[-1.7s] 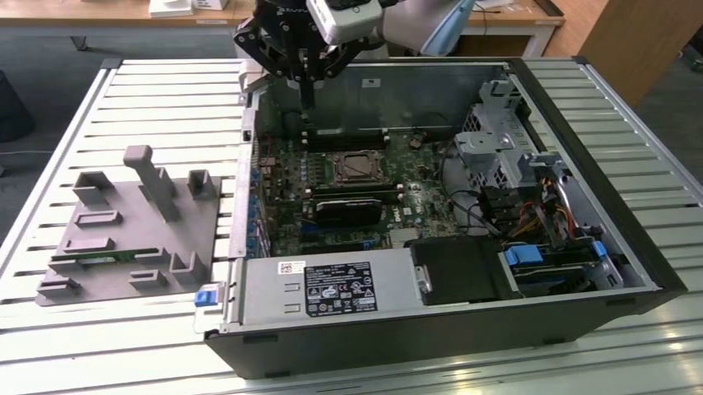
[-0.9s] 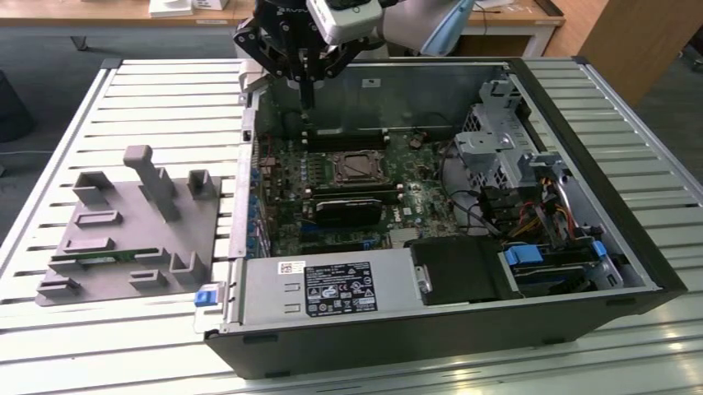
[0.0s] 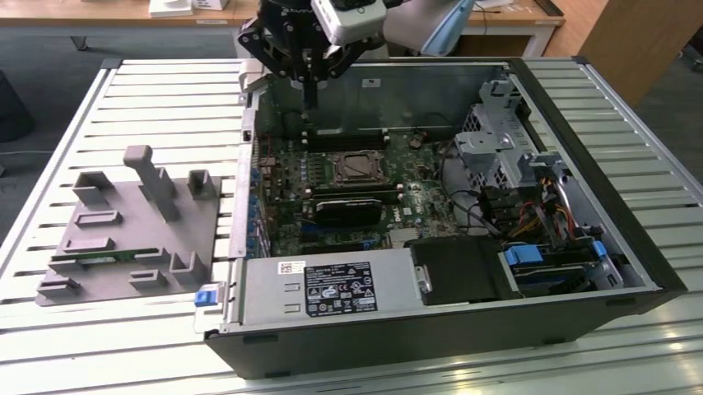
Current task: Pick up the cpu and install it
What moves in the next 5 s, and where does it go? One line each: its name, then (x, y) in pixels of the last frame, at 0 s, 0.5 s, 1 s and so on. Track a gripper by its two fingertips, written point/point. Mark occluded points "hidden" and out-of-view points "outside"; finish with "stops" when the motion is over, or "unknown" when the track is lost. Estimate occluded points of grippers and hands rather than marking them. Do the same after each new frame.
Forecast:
gripper: (312, 114)/(312, 114) (314, 115)/(313, 115) (314, 115)/(314, 115) (331, 117)/(331, 117) (333, 117)/(332, 117) (334, 118)/(333, 118) (336, 119)/(335, 119) (340, 118)/(340, 118) (346, 120)/(345, 120) (354, 123)/(353, 123) (359, 125)/(358, 125)

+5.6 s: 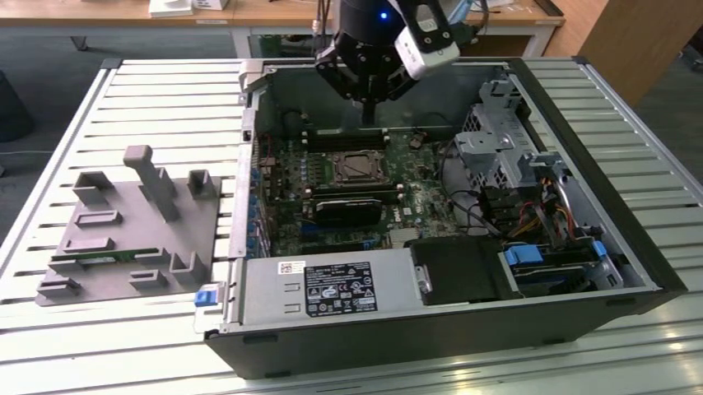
gripper: (367, 130)/(366, 130) (370, 133)/(369, 133) (372, 135)/(371, 135) (371, 132)/(371, 132) (372, 139)/(372, 139) (372, 140)/(372, 140) (371, 144)/(371, 144) (371, 148)/(370, 148) stops

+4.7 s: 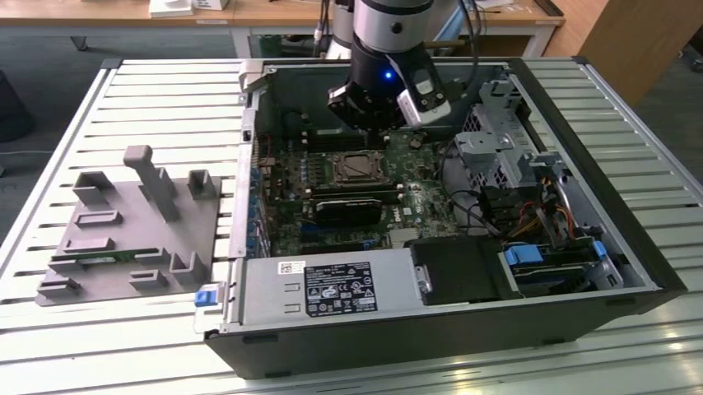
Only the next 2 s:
gripper: (370, 151)/(370, 151) (370, 154)/(369, 154) (369, 158)/(369, 158) (369, 161)/(368, 161) (368, 165)/(368, 165)

